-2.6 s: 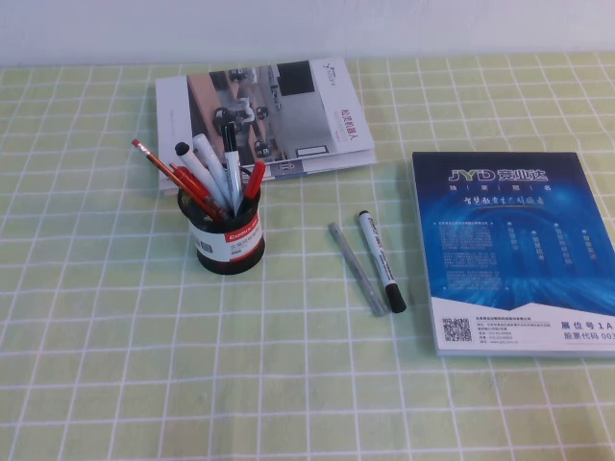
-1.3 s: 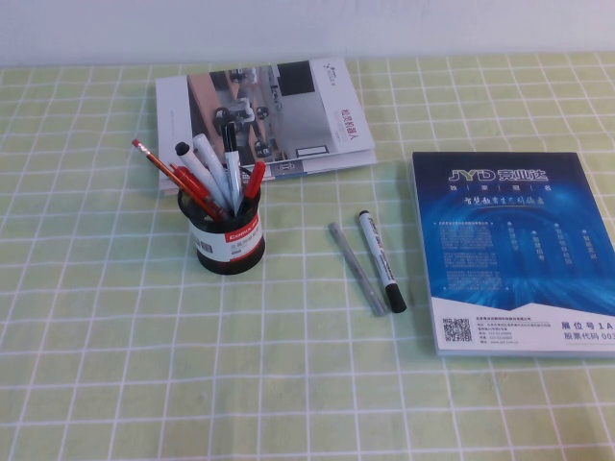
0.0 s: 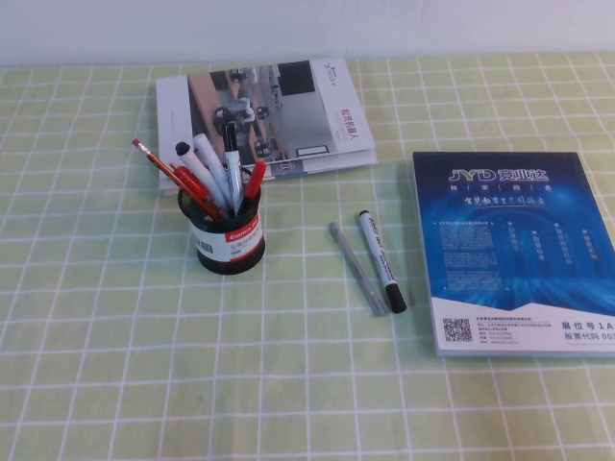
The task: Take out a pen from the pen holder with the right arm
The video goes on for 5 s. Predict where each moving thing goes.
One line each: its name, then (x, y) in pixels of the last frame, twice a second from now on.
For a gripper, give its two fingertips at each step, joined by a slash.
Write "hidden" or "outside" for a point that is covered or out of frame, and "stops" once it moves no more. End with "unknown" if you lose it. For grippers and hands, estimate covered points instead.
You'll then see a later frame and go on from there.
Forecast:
red pencil with eraser: (188, 191) (188, 191) (188, 191) (188, 191) (188, 191) (188, 191) (188, 191) (188, 191) (189, 192) (187, 178) (184, 133)
black robot gripper: outside (592, 293)/(593, 277) (392, 274)/(391, 257) (226, 230)/(222, 214) (158, 204)/(154, 187) (142, 194)/(138, 174) (130, 184)/(127, 163) (138, 176)/(140, 158) (141, 169)/(144, 157) (135, 144)/(139, 135) (121, 84)/(125, 74)

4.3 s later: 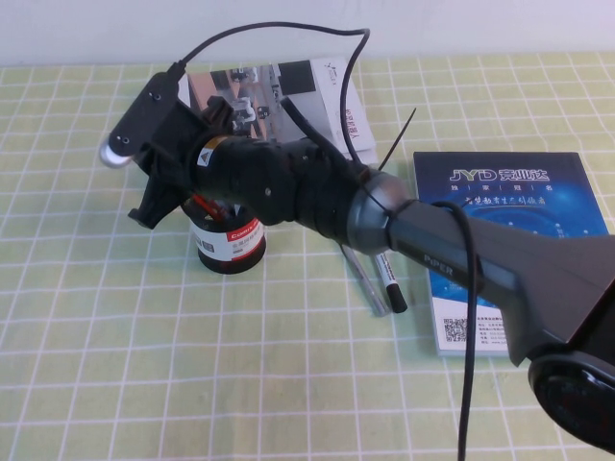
red pencil with eraser: (189, 193) (183, 155) (185, 102) (335, 148) (349, 227) (342, 269) (351, 276) (356, 278) stops
black robot gripper: (143, 165)/(146, 157) (124, 112)/(128, 104) (115, 40)/(121, 29) (296, 76)/(309, 71) (318, 159)/(333, 156) (313, 207)/(327, 204) (312, 221)/(332, 216) (342, 214)/(366, 213) (476, 291)/(498, 293) outside outside

